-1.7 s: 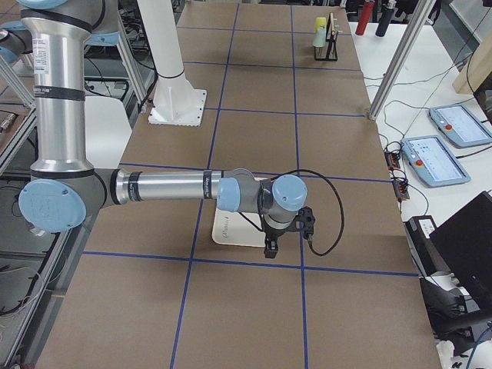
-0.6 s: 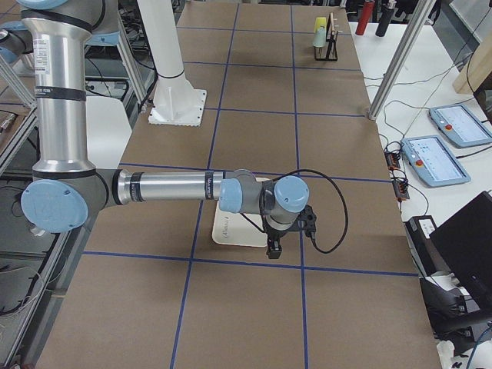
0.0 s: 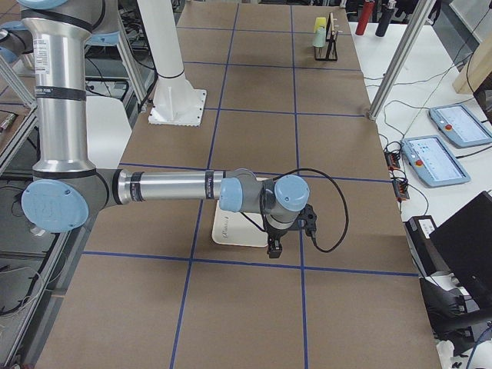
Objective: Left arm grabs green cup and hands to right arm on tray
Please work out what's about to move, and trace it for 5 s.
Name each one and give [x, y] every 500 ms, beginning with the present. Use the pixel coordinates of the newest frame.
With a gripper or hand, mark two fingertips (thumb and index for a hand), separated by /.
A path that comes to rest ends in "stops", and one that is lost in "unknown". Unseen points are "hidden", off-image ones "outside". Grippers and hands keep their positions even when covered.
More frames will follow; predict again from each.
human hand: outside outside outside outside outside [482, 190]/[477, 184] [479, 191]/[474, 186] [471, 193]/[464, 189] [459, 197]/[449, 192] [467, 199]/[460, 195] [472, 201]/[466, 198]
robot's left gripper: outside [304, 8]/[304, 14] [310, 13]/[311, 19] [312, 11]/[315, 18] [311, 19]/[315, 26] [310, 24]/[314, 31] [311, 29]/[315, 37] [315, 31]/[318, 40] stops

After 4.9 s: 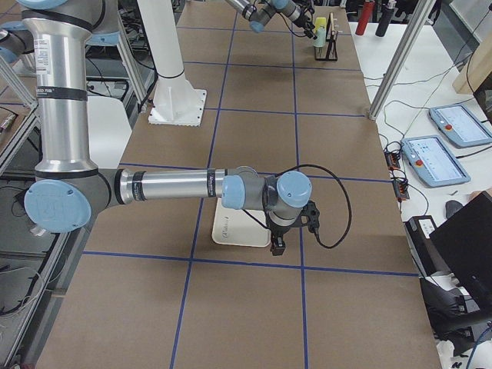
human hand: [474, 201]/[468, 198] [468, 203]/[460, 199] [463, 205]/[453, 200] outside outside outside outside outside outside outside outside
robot's left gripper: [316, 30]/[317, 40] [318, 30]/[320, 40] [321, 31]/[323, 41] [322, 31]/[325, 41] [323, 31]/[325, 41] [323, 31]/[326, 40] [324, 32]/[326, 40] [325, 32]/[327, 38] [327, 28]/[329, 35] stops

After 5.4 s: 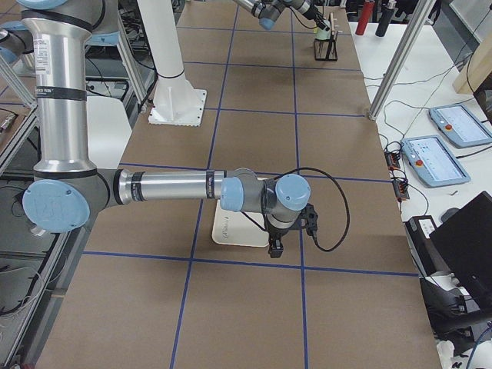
pale green cup: [324, 30] [325, 26] [327, 22] [329, 20] [331, 18] [328, 28] [323, 43] [317, 54] [310, 58] [307, 60] [305, 62]
robot's left gripper: [328, 25]/[330, 31] [330, 20]/[332, 27] [331, 17]/[333, 23] [333, 9]/[335, 15] [335, 9]/[338, 14] [332, 24]/[338, 25] [326, 41]/[334, 38] [319, 53]/[328, 46] [310, 62]/[319, 52] [304, 66]/[313, 55] [303, 68]/[312, 57]
robot's right gripper: [269, 225]/[271, 251] [269, 225]/[272, 251] [269, 224]/[272, 250] [275, 215]/[279, 241] [280, 206]/[286, 232] [286, 203]/[294, 228] [293, 209]/[302, 234] [295, 211]/[305, 236] [298, 207]/[308, 231] [303, 192]/[314, 216] [324, 158]/[336, 180]

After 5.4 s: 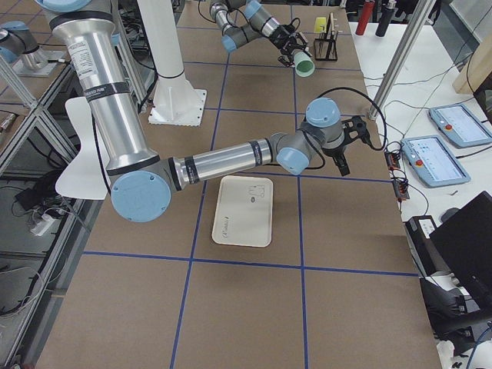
pale green cup: [303, 64] [301, 61] [299, 58] [301, 53] [307, 45] [306, 43] [305, 41] [303, 41] [300, 41] [298, 42] [293, 45]
robot's left gripper: [303, 69]/[312, 57] [303, 67]/[312, 55] [300, 63]/[309, 51] [302, 60]/[312, 49] [307, 51]/[317, 41] [307, 49]/[317, 39] [304, 49]/[315, 38] [301, 45]/[313, 35] [299, 47]/[310, 37] [296, 50]/[307, 41] [290, 54]/[301, 45]
robot's right gripper: [334, 150]/[343, 171] [323, 120]/[324, 143] [314, 88]/[313, 111] [306, 78]/[305, 101] [295, 66]/[295, 88] [287, 52]/[288, 73] [286, 44]/[286, 65] stops

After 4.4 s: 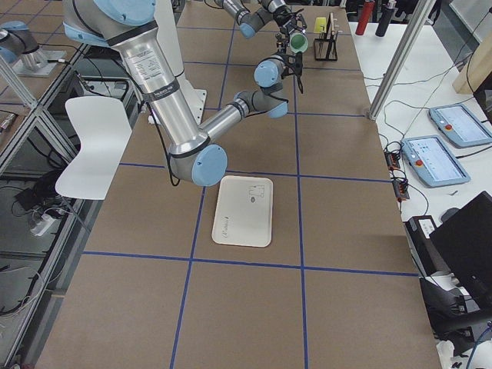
pale green cup: [298, 42] [293, 45] [289, 48] [284, 51] [283, 51] stops
robot's left gripper: [296, 50]/[307, 40] [291, 53]/[302, 44] [286, 57]/[297, 49] [282, 60]/[294, 52] [282, 61]/[293, 53] stops
robot's right gripper: [286, 46]/[286, 65] [286, 48]/[286, 66] [286, 50]/[286, 68] [286, 51]/[286, 69] [285, 52]/[285, 69] [285, 54]/[285, 68] [285, 54]/[285, 67] [285, 58]/[285, 64] stops

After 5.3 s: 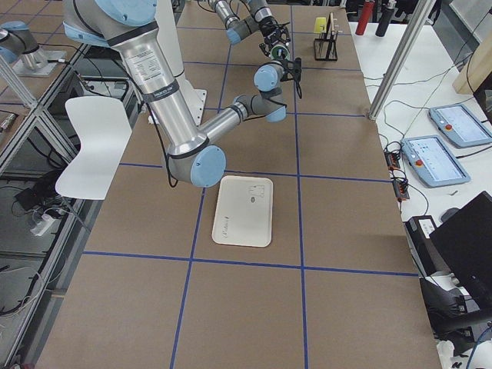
pale green cup: [280, 52] [281, 52] [282, 53] [291, 57] [308, 71] [312, 100] [315, 128] [289, 157] [267, 180] [258, 184] [249, 187]
robot's left gripper: [278, 61]/[289, 53] [275, 62]/[291, 51] [275, 62]/[291, 51] [275, 62]/[291, 51] [275, 62]/[291, 51] [278, 61]/[294, 50] [281, 59]/[295, 49] [287, 50]/[297, 43] [292, 43]/[301, 40] stops
robot's right gripper: [285, 60]/[285, 63] [285, 61]/[285, 63] [285, 63]/[285, 63] [290, 66]/[290, 67] [316, 78]/[316, 79] [332, 107]/[332, 108] [316, 137]/[317, 138] [290, 165]/[290, 166] [272, 184]/[272, 184] [261, 186]/[261, 186] [253, 190]/[254, 191]

